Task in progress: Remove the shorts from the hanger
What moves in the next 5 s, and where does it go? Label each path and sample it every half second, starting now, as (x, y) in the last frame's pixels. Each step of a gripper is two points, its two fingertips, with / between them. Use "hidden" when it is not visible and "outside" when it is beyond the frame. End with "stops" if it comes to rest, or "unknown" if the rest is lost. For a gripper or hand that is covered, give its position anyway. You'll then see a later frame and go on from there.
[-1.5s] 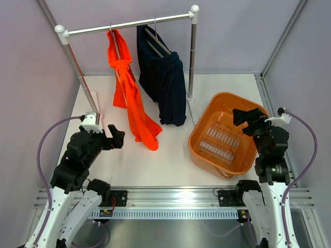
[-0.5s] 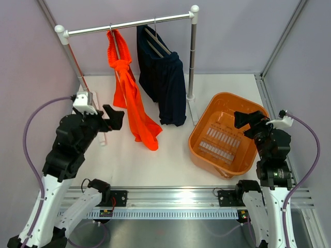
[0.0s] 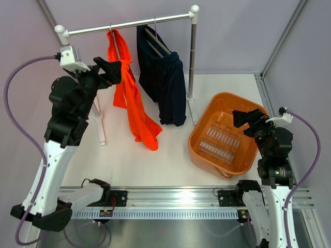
orange shorts: (131, 97) (131, 97) (131, 97) (131, 97) (131, 96) (132, 94) (130, 90) (125, 92) (125, 105) (126, 132) (129, 150)
grey hanger: (115, 45) (115, 45) (115, 45) (115, 45) (115, 45) (118, 44) (117, 44) (114, 49) (116, 70) (123, 106) (126, 129)
robot's left gripper: (100, 65)/(120, 61) (107, 40)/(126, 34) (108, 44)/(126, 39) (109, 45)/(125, 40) (112, 45)/(124, 41) (119, 43)/(119, 43) (117, 42)/(117, 42) (115, 45)/(115, 45) (119, 61)/(120, 61) (126, 98)/(126, 98) (132, 120)/(132, 120)
robot's right gripper: (235, 111)/(248, 118) (234, 110)/(248, 117) (235, 112)/(248, 118) (234, 113)/(248, 120) (235, 113)/(248, 120) (235, 113)/(248, 120) (235, 113)/(248, 120) (235, 112)/(248, 119) (232, 113)/(246, 119) (217, 110)/(230, 112) (167, 115)/(182, 111)

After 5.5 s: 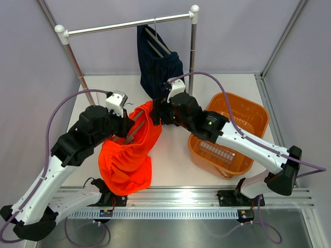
orange shorts: (129, 151) (131, 152) (132, 151) (131, 150) (129, 150) (129, 151) (129, 153) (132, 153) (133, 152) (134, 151) (154, 142)
grey hanger: (128, 130) (133, 129) (135, 129) (134, 128) (130, 131) (129, 133) (133, 123) (132, 108) (125, 97) (117, 86) (113, 82)
robot's left gripper: (134, 122)/(134, 122) (140, 123)/(140, 123) (142, 123)/(142, 123) (141, 125)/(141, 125) (137, 126)/(137, 126) (137, 127)/(137, 127) (136, 118)/(137, 118) (137, 103)/(137, 103) (137, 83)/(138, 83) (121, 71)/(122, 71) (110, 72)/(110, 72)
robot's right gripper: (151, 114)/(166, 109) (149, 116)/(164, 111) (157, 116)/(161, 115) (166, 104)/(166, 104) (168, 103)/(168, 103) (168, 105)/(168, 105) (166, 111)/(166, 111) (148, 132)/(148, 132) (136, 148)/(136, 148) (142, 138)/(142, 138) (177, 105)/(177, 105)

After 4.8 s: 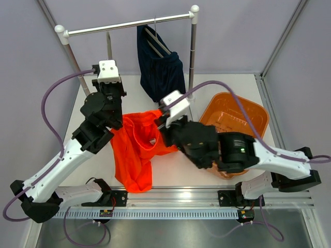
orange shorts: (140, 146) (183, 132) (219, 107) (237, 96) (227, 107) (217, 123) (221, 128) (221, 129) (221, 128) (221, 126) (225, 129)
grey hanger: (114, 81) (111, 84) (111, 98) (113, 106) (114, 109) (114, 110) (115, 110) (116, 110) (116, 111) (118, 111) (118, 106)
robot's left gripper: (112, 71)/(112, 71) (108, 74)/(109, 74) (111, 87)/(111, 87) (113, 94)/(113, 94) (115, 97)/(115, 97) (115, 98)/(115, 98) (116, 98)/(116, 98) (117, 98)/(118, 98) (118, 98)/(118, 98) (119, 98)/(119, 98) (122, 97)/(123, 97)
robot's right gripper: (156, 119)/(156, 119) (207, 79)/(207, 79) (253, 38)/(253, 38) (297, 27)/(297, 27) (246, 48)/(246, 48) (259, 94)/(259, 94) (242, 106)/(250, 110) (219, 106)/(231, 111) (210, 108)/(221, 113) (217, 116)/(217, 116) (237, 118)/(237, 118)

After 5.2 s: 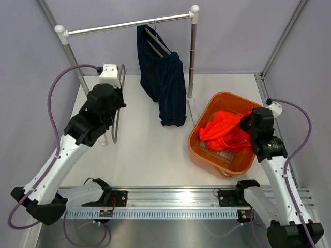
grey hanger: (117, 103) (111, 81) (114, 65) (110, 54) (111, 52) (110, 51) (107, 49) (108, 55) stops
robot's left gripper: (118, 90)/(119, 90) (112, 68)/(112, 68) (115, 54)/(115, 54) (110, 43)/(110, 43) (112, 40)/(112, 40) (110, 42)/(111, 42) (110, 51)/(113, 51) (104, 50)/(110, 49) (106, 54)/(121, 53) (116, 39)/(138, 38) (150, 36)/(171, 32)
robot's right gripper: (244, 119)/(244, 119) (243, 115)/(250, 119) (238, 113)/(247, 118) (235, 111)/(244, 115) (233, 110)/(242, 114) (232, 110)/(241, 114) (231, 110)/(240, 114) (231, 110)/(240, 113) (231, 110)/(239, 114) stops

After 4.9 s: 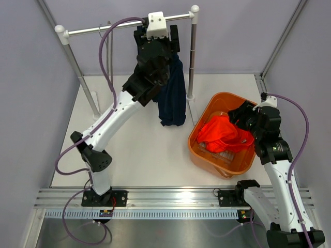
navy shorts: (163, 79) (163, 79) (163, 79) (163, 79) (162, 79) (162, 79) (163, 78) (164, 76) (165, 72) (161, 70) (156, 77)
robot's left gripper: (148, 35)/(170, 32) (144, 37)/(164, 30) (138, 33)/(156, 27) (145, 34)/(158, 30) (149, 35)/(156, 33) (146, 35)/(159, 32) (150, 35)/(163, 32) (156, 37)/(162, 36) (158, 38)/(159, 38) (156, 35)/(156, 35) (151, 41)/(151, 41)

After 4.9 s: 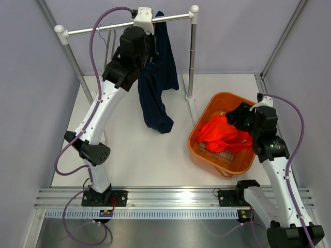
navy shorts: (157, 74) (150, 91) (145, 120) (149, 130) (152, 133) (152, 133) (150, 136) (150, 140) (149, 143) (159, 138) (204, 107)
grey hanger: (152, 44) (146, 62) (141, 97) (150, 108) (155, 112) (154, 115) (150, 111) (155, 96) (160, 78) (140, 53) (138, 72)
robot's left gripper: (152, 39)/(152, 39) (149, 56)/(149, 56) (147, 89)/(147, 89) (159, 104)/(159, 104) (162, 106)/(162, 106) (156, 116)/(156, 116) (146, 116)/(146, 116) (149, 102)/(149, 102) (157, 81)/(157, 81) (139, 48)/(140, 48) (138, 66)/(138, 66)
robot's right gripper: (227, 114)/(236, 117) (223, 114)/(232, 117) (198, 107)/(207, 107) (172, 102)/(183, 99) (173, 101)/(176, 101) (182, 91)/(182, 91) (182, 91)/(182, 91) (178, 104)/(178, 104) (156, 123)/(156, 123) (168, 108)/(168, 108) (226, 41)/(226, 41)

